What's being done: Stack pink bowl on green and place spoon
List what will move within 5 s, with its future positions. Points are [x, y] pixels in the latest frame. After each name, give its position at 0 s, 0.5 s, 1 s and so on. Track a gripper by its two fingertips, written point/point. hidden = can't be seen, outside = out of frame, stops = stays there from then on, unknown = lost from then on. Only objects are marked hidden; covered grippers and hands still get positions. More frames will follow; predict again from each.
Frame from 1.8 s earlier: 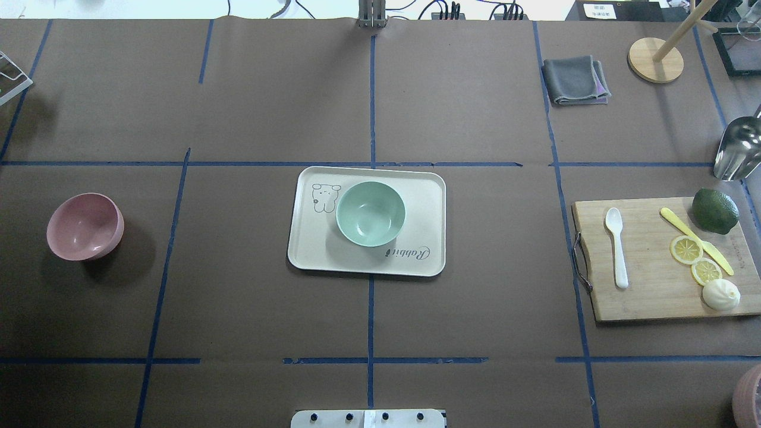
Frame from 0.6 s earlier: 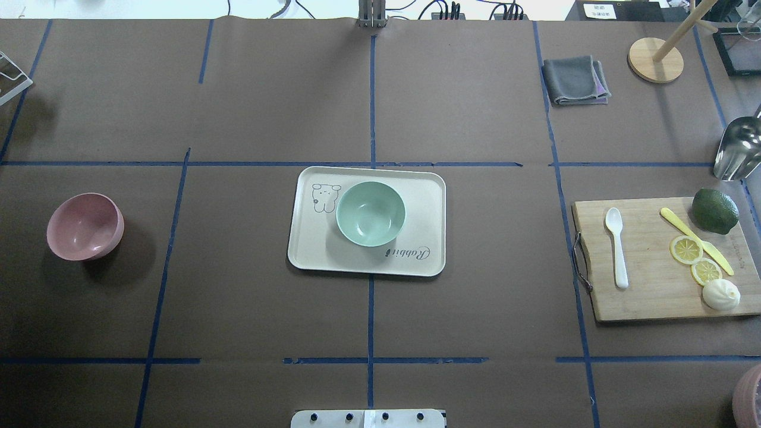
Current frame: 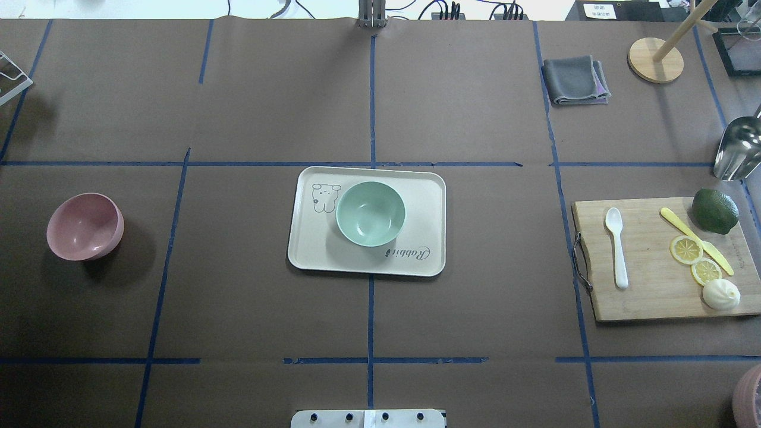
pink bowl: [86, 227] [86, 227] [86, 227] [86, 227] [86, 227] [86, 227] [86, 227] [86, 227] [87, 227] [90, 217] [95, 200]
robot's left gripper: outside outside outside outside outside/[17, 197] outside/[39, 212] [22, 228]/[67, 226] [34, 231]/[77, 229] [53, 232]/[75, 231] [62, 230]/[64, 230] [76, 200]/[78, 199]

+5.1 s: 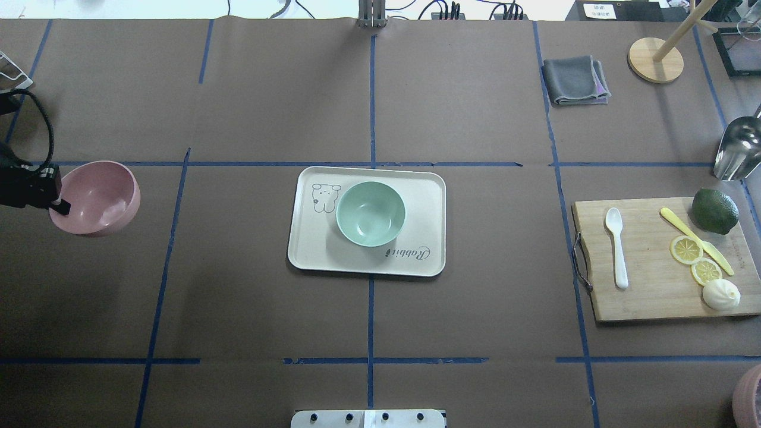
pink bowl: [95, 199] [232, 188] [310, 189] [368, 192] [373, 198] [373, 200] [370, 209] stops
robot's left gripper: [84, 194]/[86, 194] [196, 198]/[199, 197] [295, 205]/[298, 204] [338, 213]/[340, 212] [341, 216]/[344, 215] [341, 217]/[344, 216] [329, 222]/[352, 213] [310, 214]/[353, 197] [255, 200]/[304, 186] [173, 182]/[227, 176] [139, 171]/[195, 167]
robot's right gripper: outside outside outside outside outside outside outside [760, 156]/outside [712, 175]/[760, 186] [648, 206]/[693, 217] [614, 230]/[660, 239]

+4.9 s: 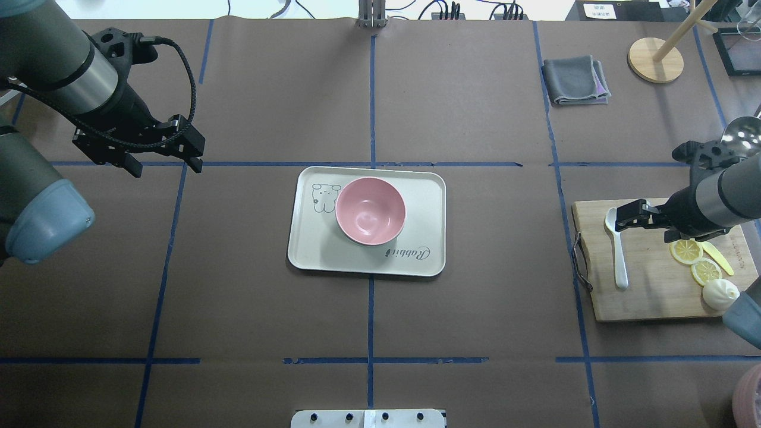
white spoon: [617, 246] [617, 246] [617, 246] [617, 246] [617, 246] [616, 245] [613, 242] [583, 227] [506, 233] [428, 239] [378, 239]
robot's left gripper: [143, 172]/[198, 168] [120, 164]/[175, 161] [100, 158]/[155, 158] [97, 157]/[152, 156] [96, 157]/[152, 156] [95, 159]/[150, 158] [92, 158]/[147, 158] [29, 157]/[80, 170] outside outside outside
robot's right gripper: [617, 227]/[663, 237] [606, 236]/[650, 242] [601, 240]/[644, 244] [598, 240]/[641, 244] [599, 241]/[636, 244] [611, 243]/[618, 244] [610, 238]/[617, 239] [578, 220]/[586, 222] [489, 230]/[497, 232] [405, 233]/[412, 235] [368, 224]/[376, 225]

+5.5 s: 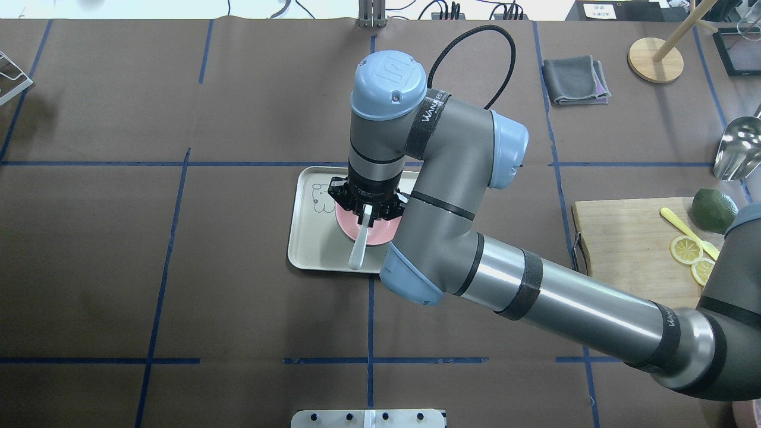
robot's right gripper: [363, 220]/[371, 222] [360, 214]/[367, 215] [358, 214]/[366, 215] [345, 207]/[382, 216] [371, 172]/[419, 186] [499, 119]/[553, 123] [691, 102]/[741, 93] outside outside outside outside

